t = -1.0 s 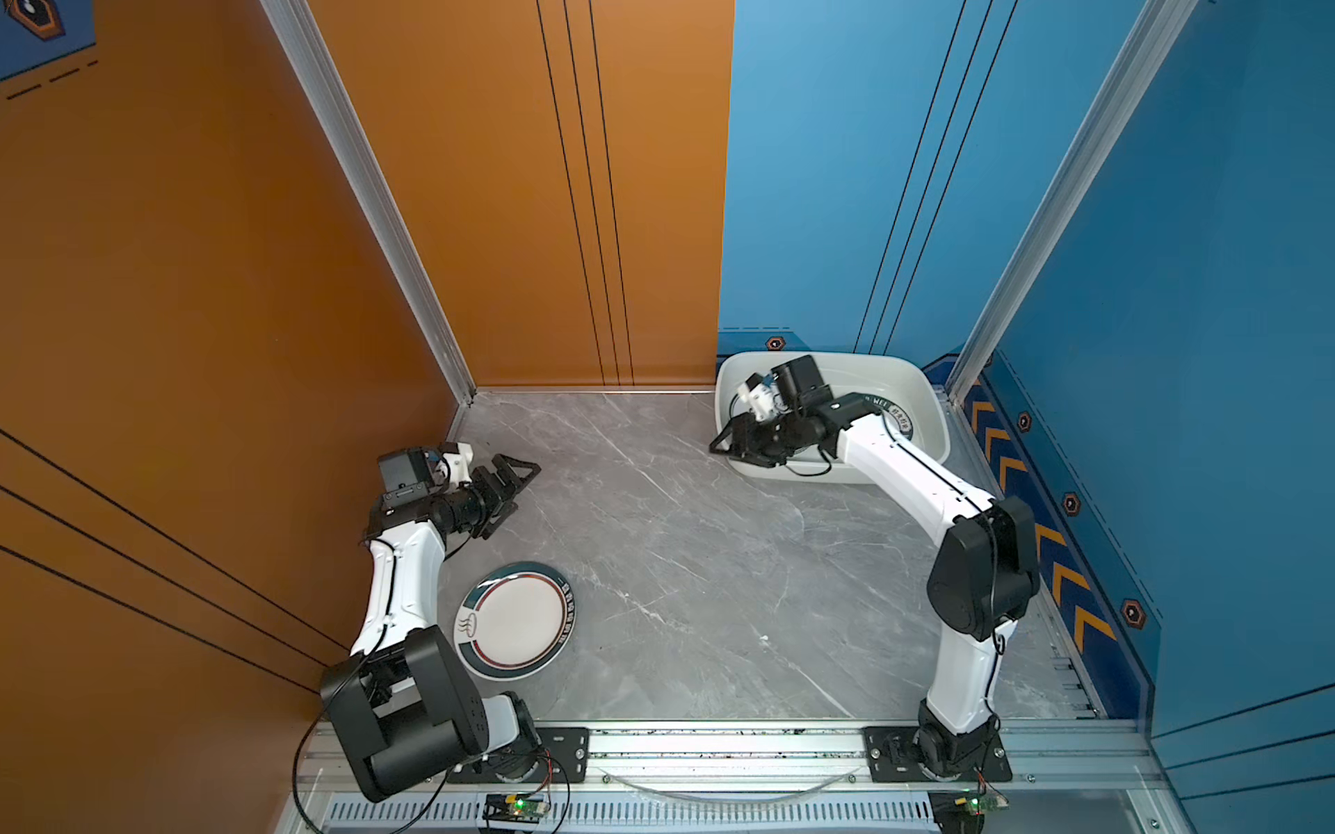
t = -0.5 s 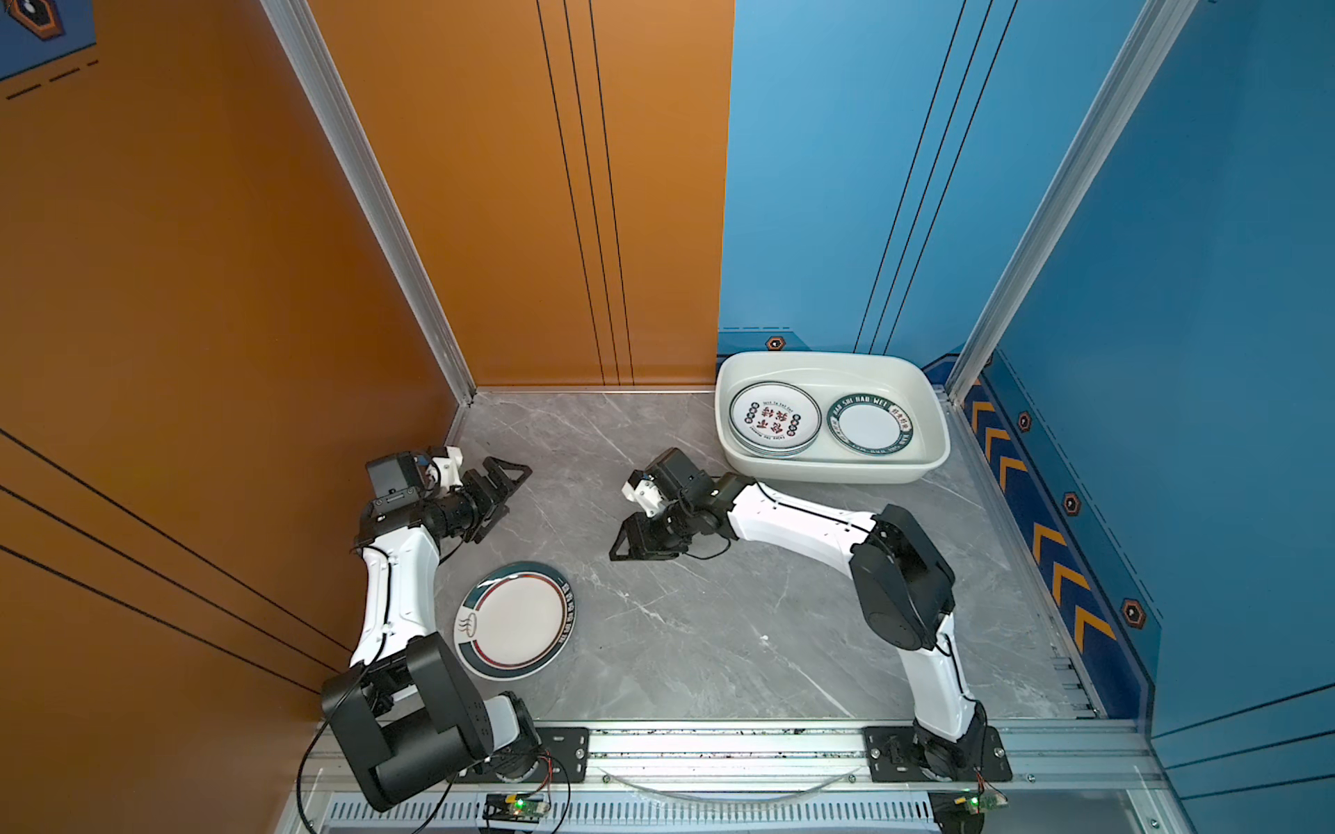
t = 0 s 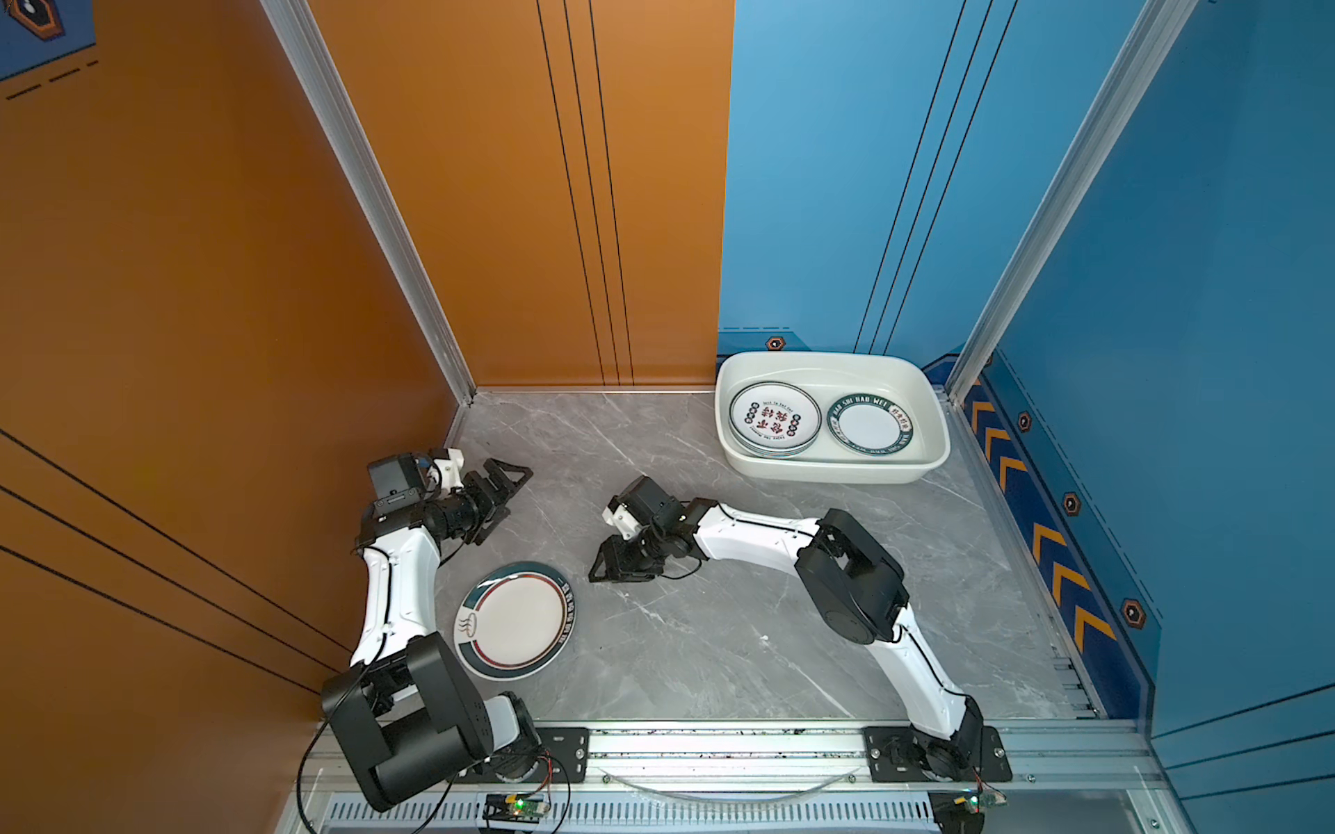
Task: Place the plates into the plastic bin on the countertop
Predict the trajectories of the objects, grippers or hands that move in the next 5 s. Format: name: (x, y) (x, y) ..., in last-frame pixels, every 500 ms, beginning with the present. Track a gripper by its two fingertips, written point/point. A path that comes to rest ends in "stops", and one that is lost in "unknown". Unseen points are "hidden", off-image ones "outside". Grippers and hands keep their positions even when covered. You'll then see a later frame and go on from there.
white plate with green and red rim: (515, 619) (515, 619) (515, 619) (515, 619) (563, 576) (627, 508) (652, 486) (661, 484) (673, 483) (688, 480) (694, 478)
robot's left gripper: (507, 508)/(530, 472) (510, 508)/(534, 473) (511, 509)/(534, 474) (511, 510)/(534, 475) (524, 514)/(548, 480) (532, 517)/(558, 485) (594, 503)/(613, 481) (621, 491)/(627, 484) (638, 486)/(639, 484) (655, 483)/(656, 481) (664, 483)/(668, 478)
robot's right gripper: (590, 579)/(610, 580) (562, 594)/(582, 595) (559, 599)/(568, 600) (562, 602)/(564, 602) (614, 563)/(616, 564) (679, 494)/(680, 494) (698, 486)/(700, 488) (704, 484)/(706, 485) (715, 483)/(717, 484) stops

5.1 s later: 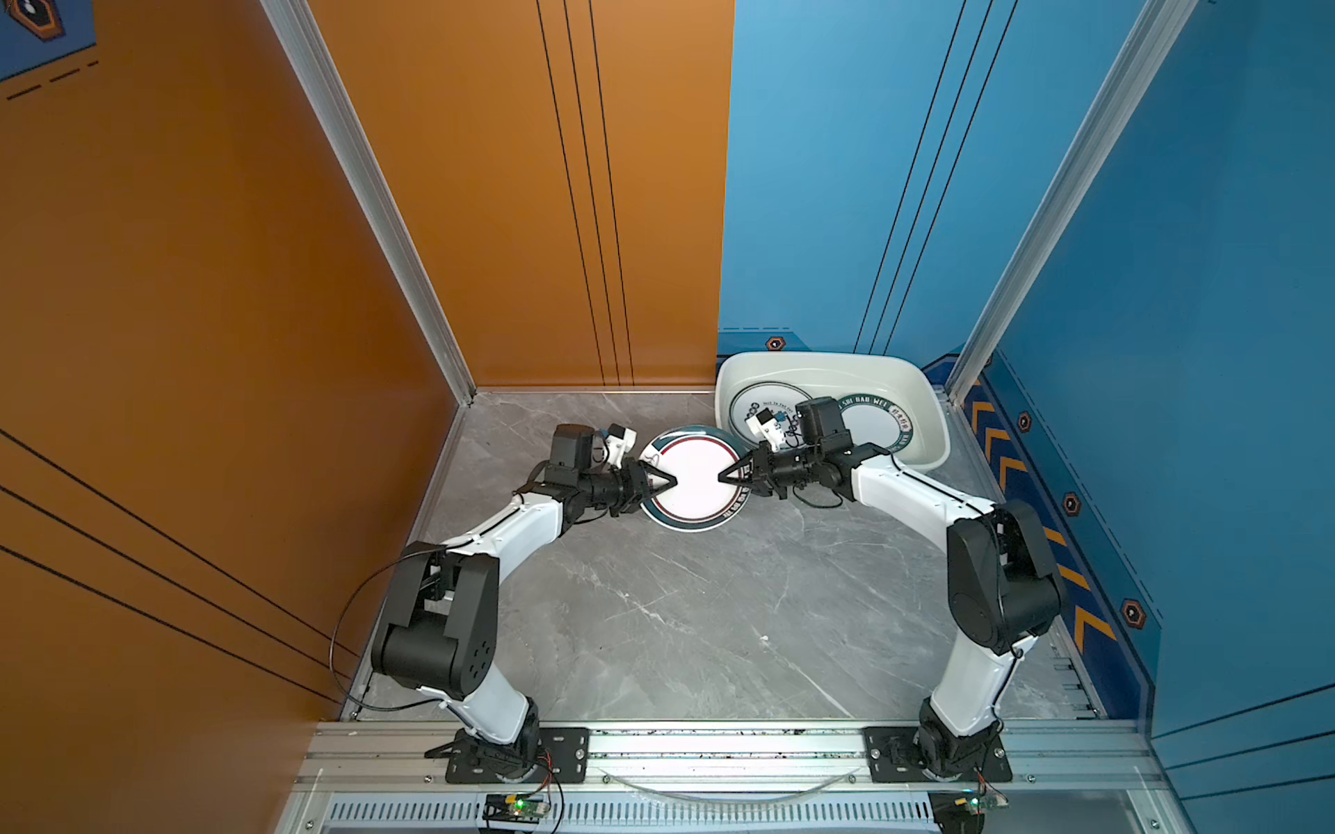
white plate with green and red rim: (695, 477) (741, 425) (762, 421) (783, 416) stops
robot's left gripper: (669, 489)/(677, 481) (660, 485)/(687, 468) (642, 487)/(671, 470) (630, 491)/(659, 473) (628, 494)/(657, 476) (622, 499)/(654, 482) (541, 511)/(589, 498) (504, 517)/(554, 507) (515, 500)/(566, 494) stops
robot's right gripper: (719, 479)/(722, 481) (765, 431)/(767, 433) (810, 404)/(812, 406) (809, 420)/(811, 423) (807, 420)/(813, 426) (813, 430)/(831, 441) (844, 430)/(882, 439) (861, 453)/(901, 463) (872, 476)/(913, 486) (874, 498)/(918, 504) (869, 503)/(922, 510)

